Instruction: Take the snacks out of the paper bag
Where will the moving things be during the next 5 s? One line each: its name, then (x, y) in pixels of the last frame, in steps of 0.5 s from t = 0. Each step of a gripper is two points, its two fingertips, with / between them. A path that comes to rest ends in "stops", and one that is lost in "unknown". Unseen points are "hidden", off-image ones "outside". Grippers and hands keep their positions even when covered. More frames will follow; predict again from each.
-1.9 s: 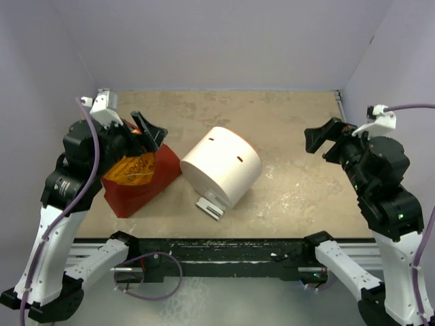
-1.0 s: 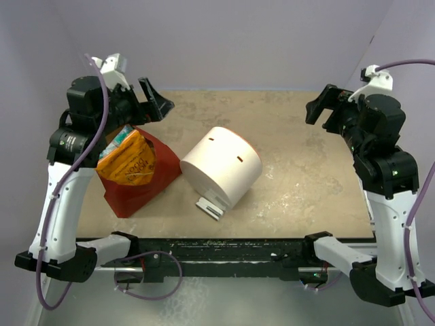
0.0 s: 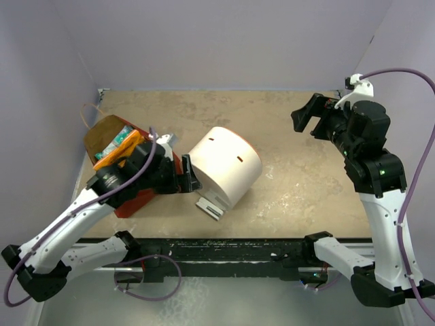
white cylindrical container: (221, 167) (230, 161) (252, 147) (266, 135) stops
small white stapler: (209, 209) (209, 209) (209, 209) (209, 209) (209, 209) (209, 209) (226, 202) (232, 200) stops
robot's left gripper: (179, 187)/(201, 186) (184, 190)/(207, 191) (205, 173)/(226, 176) (223, 159)/(244, 164) (189, 196)/(210, 201) (193, 221)/(215, 225) (229, 190)/(249, 197) (222, 184)/(241, 194) (177, 139)/(203, 144) (144, 158)/(173, 162) (134, 177)/(163, 178)
robot's right gripper: (294, 112)/(322, 117) (294, 113)/(322, 119) (295, 116)/(322, 122) (295, 117)/(322, 123) (292, 119)/(319, 125) (288, 119)/(313, 125) (290, 120)/(316, 127) (291, 124)/(317, 130) (284, 122)/(309, 128) (267, 125)/(289, 126) (263, 126)/(286, 126)

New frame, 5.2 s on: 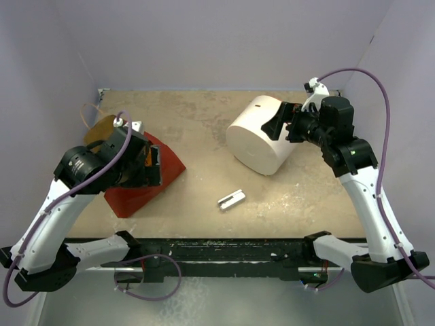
red paper bag: (133, 166) (133, 166) (133, 166) (133, 166) (133, 166) (133, 166) (133, 166) (133, 166) (134, 168) (143, 173) (177, 176)
orange chip bag: (128, 160) (128, 160) (128, 160) (128, 160) (128, 160) (128, 160) (128, 160) (128, 160) (132, 162) (147, 166) (182, 159)
robot's left gripper: (130, 180)/(160, 178) (124, 175)/(143, 172) (156, 166)/(156, 166) (182, 148)/(198, 150) (116, 167)/(146, 162) (131, 175)/(158, 172) (152, 174)/(152, 174) (151, 178)/(161, 179) (158, 186)/(158, 186) (203, 158)/(203, 158) (230, 122)/(230, 122)

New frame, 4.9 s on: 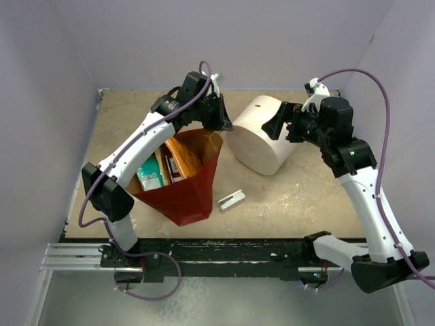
orange chip bag: (182, 160) (184, 156) (184, 156) hidden hidden hidden (288, 86) (365, 122) (315, 156) (309, 154) (302, 166)
red and white snack packet: (175, 170) (180, 169) (181, 169) stops
robot's left gripper: (233, 127)/(233, 127) (210, 104)/(226, 99) (127, 99)/(156, 98) (92, 134)/(122, 125) (101, 131)/(130, 123) (106, 125)/(134, 116) (102, 119)/(130, 109) (108, 114)/(136, 106) (121, 110)/(148, 103) (118, 116)/(145, 108) (118, 121)/(144, 112)
robot's right gripper: (264, 126)/(286, 126) (239, 131)/(260, 126) (179, 158)/(200, 140) (185, 158)/(190, 153) (185, 154)/(185, 154) (188, 120)/(188, 120) (230, 79)/(230, 79) (373, 102)/(373, 102) (335, 134)/(335, 134) (314, 133)/(314, 133) (303, 150)/(303, 150)

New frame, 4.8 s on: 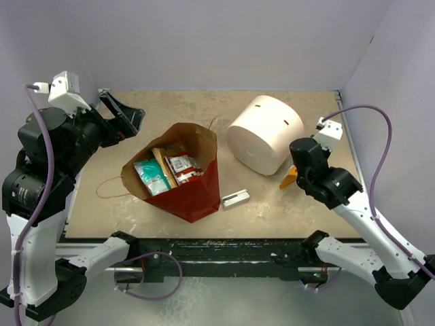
red paper bag: (177, 173) (177, 173) (177, 173) (177, 173) (177, 173) (177, 173) (177, 173) (177, 173) (177, 173) (179, 174) (196, 172)
white cylindrical container: (265, 135) (262, 133) (246, 124) (235, 118) stops
small white stapler: (235, 199) (235, 199) (235, 199) (235, 199) (235, 199) (235, 199) (235, 199) (235, 199) (235, 199) (235, 199) (246, 196)
orange chip bag: (306, 166) (294, 166) (281, 160) (277, 146) (308, 183) (310, 182) (303, 176) stops
gold snack bag: (166, 167) (166, 167) (166, 167) (166, 167) (166, 167) (166, 167) (166, 167) (166, 167) (166, 167) (167, 165) (184, 162)
teal snack packet: (152, 177) (152, 177) (152, 177) (152, 177) (152, 177) (152, 177) (152, 177) (152, 177) (152, 177) (153, 175) (169, 170)
red and white snack packet: (184, 169) (184, 169) (184, 169) (184, 169) (184, 169) (184, 169) (184, 169) (184, 169) (184, 169) (185, 167) (201, 164)
robot's left gripper: (118, 119)/(144, 110) (120, 123)/(145, 114) (124, 126)/(148, 117) (132, 123)/(156, 114) (139, 123)/(163, 115) (136, 121)/(160, 113) (136, 124)/(160, 115) (138, 120)/(162, 112) (136, 119)/(160, 112) (138, 122)/(162, 113) (144, 126)/(166, 116)
robot's right gripper: (308, 150)/(308, 150) (295, 144)/(295, 144) (273, 134)/(273, 134) (273, 128)/(273, 128) (322, 173)/(322, 173) (309, 156)/(312, 158) (275, 124)/(298, 133) (235, 132)/(257, 127) (206, 135)/(229, 129) (224, 130)/(224, 130) (253, 131)/(253, 131)

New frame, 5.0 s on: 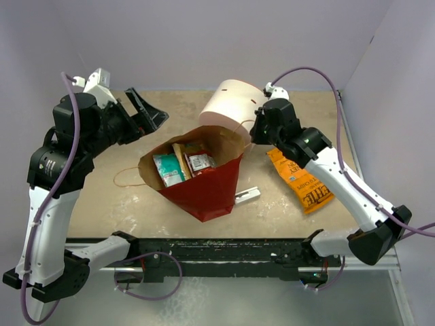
red paper bag: (196, 172) (197, 172) (198, 172) (197, 171) (197, 171) (195, 171) (187, 171) (180, 172) (178, 175) (178, 186) (176, 187)
gold snack bag: (184, 162) (185, 162) (186, 162) (186, 162) (186, 162) (184, 162) (179, 159) (179, 157) (186, 160) (199, 171) (197, 175)
teal snack packet: (169, 170) (171, 170) (171, 170) (171, 170) (171, 170) (170, 169) (163, 164) (159, 161) (161, 162) (167, 172) (165, 175)
red and white snack packet: (200, 164) (202, 164) (203, 164) (203, 164) (203, 164) (201, 165) (194, 166) (192, 168) (195, 170) (208, 178) (206, 182)
robot's left gripper: (145, 124)/(167, 114) (119, 172)/(143, 159) (122, 204)/(144, 185) (131, 202)/(148, 181) (126, 190)/(140, 173) (136, 178)/(136, 177) (127, 155)/(127, 155) (131, 135)/(131, 135) (131, 138)/(131, 138) (128, 148)/(128, 148) (127, 150)/(127, 150)
robot's right gripper: (252, 131)/(252, 131) (257, 131)/(257, 131) (255, 131)/(255, 131) (254, 133)/(254, 133) (253, 134)/(253, 134) (252, 135)/(252, 135) (239, 139)/(239, 139) (222, 144)/(222, 144) (226, 155)/(226, 155) (232, 144)/(247, 140) (207, 149)/(221, 143)

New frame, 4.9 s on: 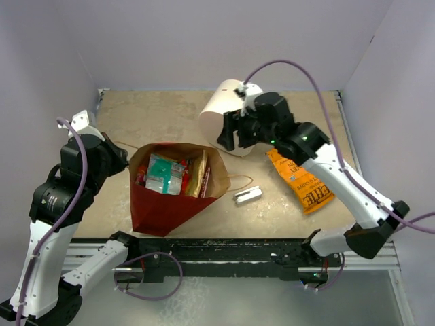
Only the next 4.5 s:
gold snack bag: (197, 175) (198, 177) (198, 178) (198, 179) (198, 178) (195, 177) (187, 171) (186, 164) (186, 153) (211, 133)
robot's left gripper: (126, 151)/(126, 151) (129, 154)/(129, 154) (132, 161)/(132, 161) (131, 163)/(131, 163) (131, 167)/(131, 167) (131, 170)/(131, 170) (130, 173)/(130, 173) (136, 168)/(136, 168) stops
robot's right gripper: (218, 140)/(235, 134) (201, 164)/(210, 163) (199, 167)/(209, 168) (204, 169)/(216, 170) (200, 168)/(207, 169) (193, 169)/(201, 170) (185, 166)/(185, 166) (184, 155)/(184, 155) (179, 139)/(179, 139) (205, 121)/(205, 121)

